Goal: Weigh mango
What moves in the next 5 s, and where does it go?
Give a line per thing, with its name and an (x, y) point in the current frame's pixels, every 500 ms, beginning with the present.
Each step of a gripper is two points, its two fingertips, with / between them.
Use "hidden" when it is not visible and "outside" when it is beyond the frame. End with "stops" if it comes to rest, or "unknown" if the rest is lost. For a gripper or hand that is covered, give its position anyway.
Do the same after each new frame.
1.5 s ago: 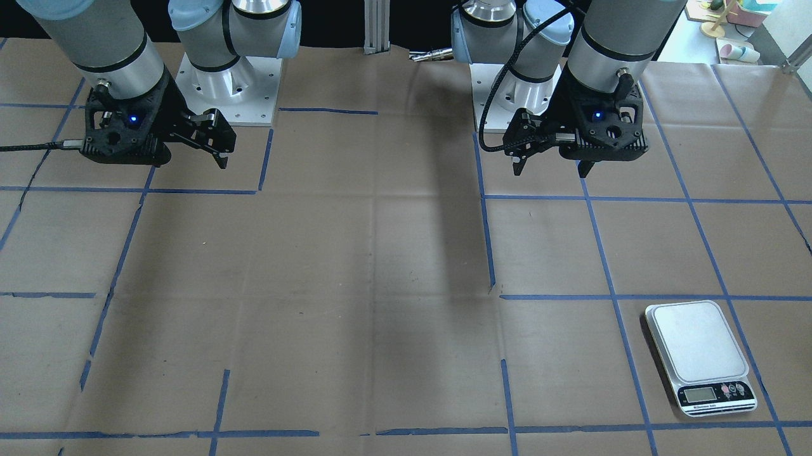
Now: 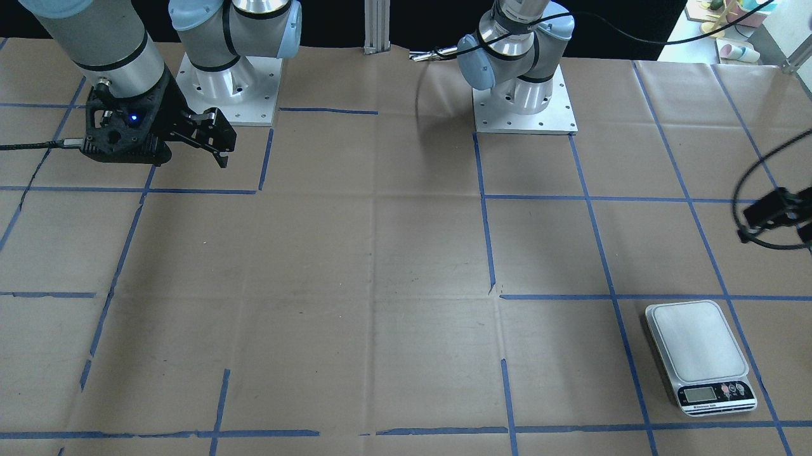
robot's left gripper: (786, 237)/(731, 237) outside outside outside outside outside outside outside outside outside outside

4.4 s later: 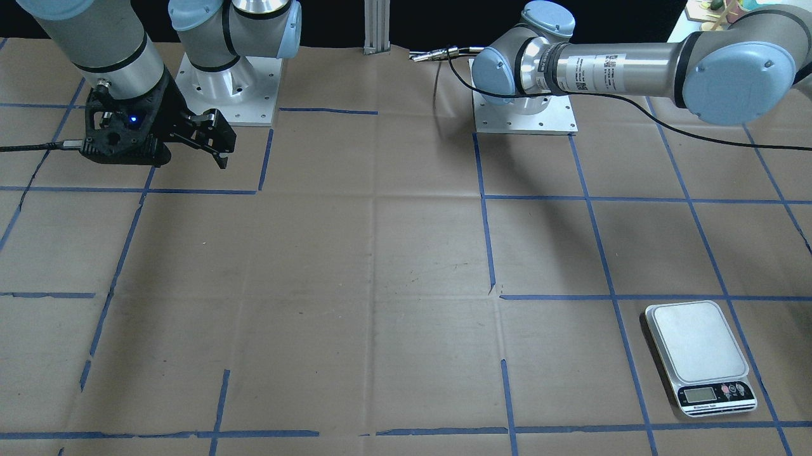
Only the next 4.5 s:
red-yellow mango: hidden hidden (710, 360) (709, 355) (707, 346) (704, 338) stops
robot's left gripper: outside outside (754, 341)/(730, 349) (684, 326)/(660, 333) (693, 318)/(669, 326) (707, 312)/(676, 324) (736, 272)/(695, 288) (679, 199)/(634, 216) (594, 161)/(541, 173) (574, 155)/(520, 167)

